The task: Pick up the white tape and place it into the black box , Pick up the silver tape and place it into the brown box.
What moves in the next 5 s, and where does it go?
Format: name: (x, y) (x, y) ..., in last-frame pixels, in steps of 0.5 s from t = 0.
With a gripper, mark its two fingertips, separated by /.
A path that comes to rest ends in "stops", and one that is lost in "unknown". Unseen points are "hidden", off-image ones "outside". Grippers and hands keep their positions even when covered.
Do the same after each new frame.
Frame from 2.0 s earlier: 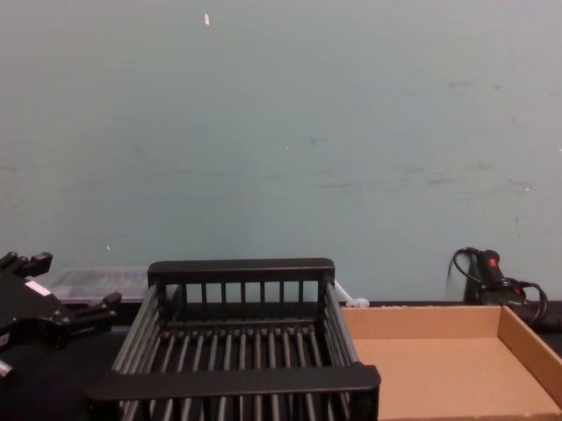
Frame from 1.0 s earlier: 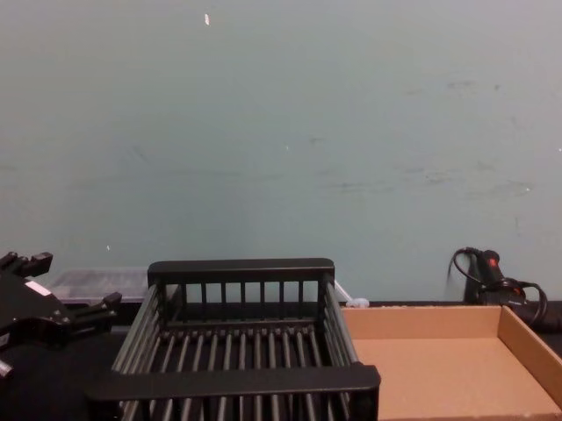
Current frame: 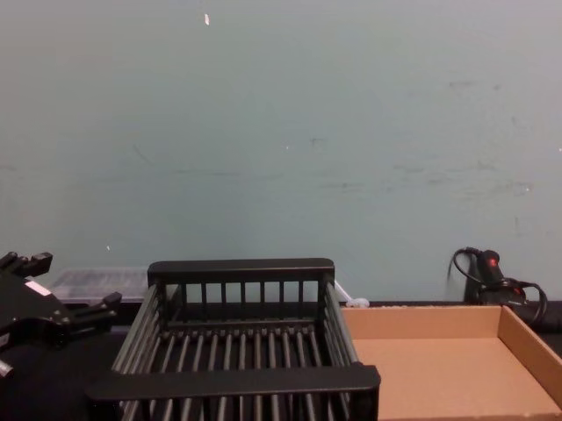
white tape roll: hidden hidden hidden hidden (528, 401) (470, 345) (400, 317) (339, 297) (304, 288) (307, 306) (312, 358)
right gripper: outside outside outside outside (557, 378)/(560, 372) (491, 322)/(498, 315) (421, 294)/(429, 288) (360, 274)/(367, 268) (327, 264)/(334, 259) (324, 264)/(336, 255) (314, 268)/(343, 251)

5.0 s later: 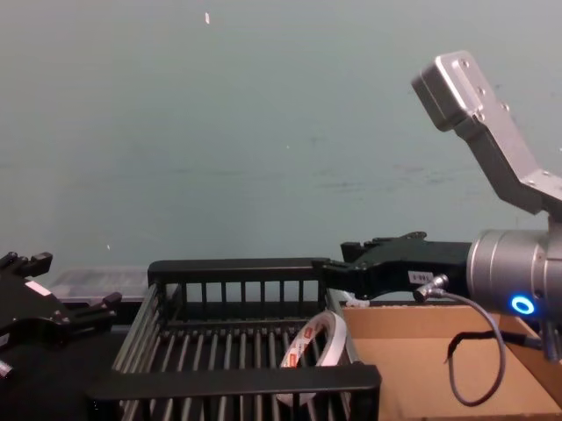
right gripper: (314, 268)/(343, 251) (302, 276)/(355, 246) (311, 268)/(369, 237) (365, 325)/(421, 282) (420, 383)/(473, 327) outside outside outside outside outside outside

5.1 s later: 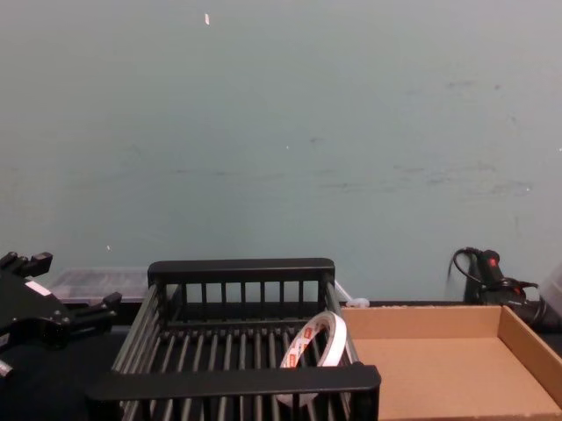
silver tape roll: hidden hidden hidden hidden hidden hidden (501, 397) (502, 350) (495, 339) (497, 349) (503, 389)
right gripper: outside outside outside outside outside outside (501, 375)/(515, 364) (506, 330)/(518, 322) (499, 319)/(510, 311) (497, 321)/(512, 311) (486, 324)/(520, 308)

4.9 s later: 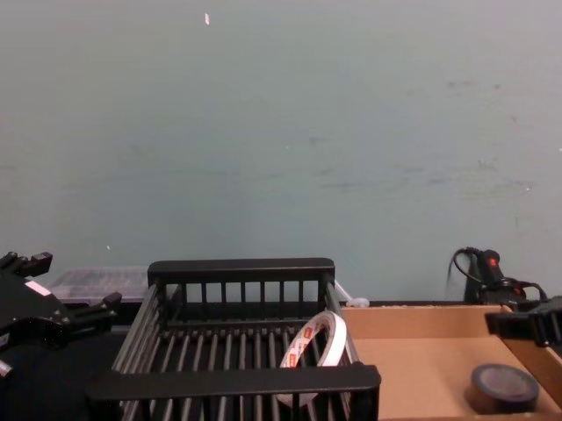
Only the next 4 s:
right gripper: (488, 323)/(517, 309) (475, 328)/(531, 305) (485, 311)/(547, 285) (533, 279)/(560, 256) outside outside outside outside outside

